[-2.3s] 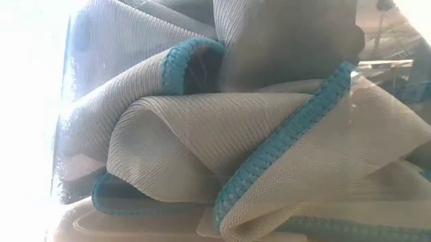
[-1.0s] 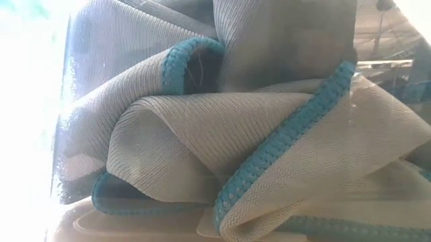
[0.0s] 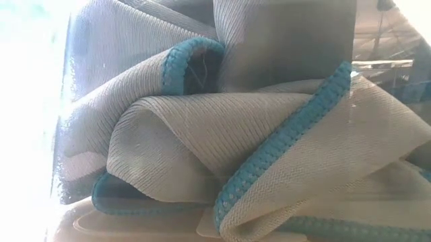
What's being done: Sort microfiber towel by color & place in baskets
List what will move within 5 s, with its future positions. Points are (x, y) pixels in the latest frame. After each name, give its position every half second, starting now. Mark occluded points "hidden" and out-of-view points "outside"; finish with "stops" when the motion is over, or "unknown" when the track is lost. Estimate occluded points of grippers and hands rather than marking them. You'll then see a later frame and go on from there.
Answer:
clear plastic bin: (244, 121) (244, 121) (244, 121) (244, 121) (244, 121) (244, 116) (244, 108) (248, 121) (244, 118) stops
grey towel with teal trim: (248, 120) (248, 120) (248, 120) (248, 120) (248, 120) (252, 117) (259, 112) (268, 125) stops

